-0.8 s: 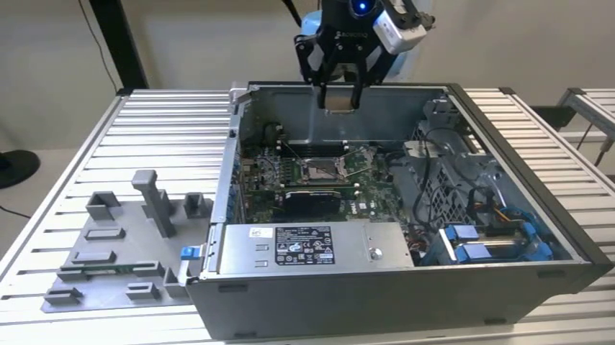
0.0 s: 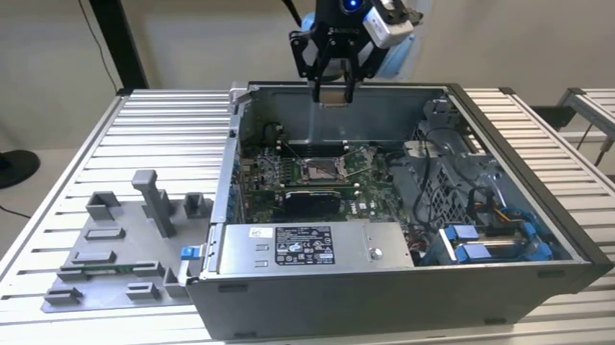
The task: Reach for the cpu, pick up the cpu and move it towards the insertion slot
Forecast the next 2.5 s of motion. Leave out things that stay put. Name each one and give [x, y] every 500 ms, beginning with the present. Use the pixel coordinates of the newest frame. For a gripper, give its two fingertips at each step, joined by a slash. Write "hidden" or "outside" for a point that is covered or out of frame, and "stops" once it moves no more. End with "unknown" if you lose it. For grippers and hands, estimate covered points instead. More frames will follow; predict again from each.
gripper: [335, 102]/[335, 102] [333, 99]/[333, 99] [332, 95]/[332, 95] [330, 92]/[330, 92] stops

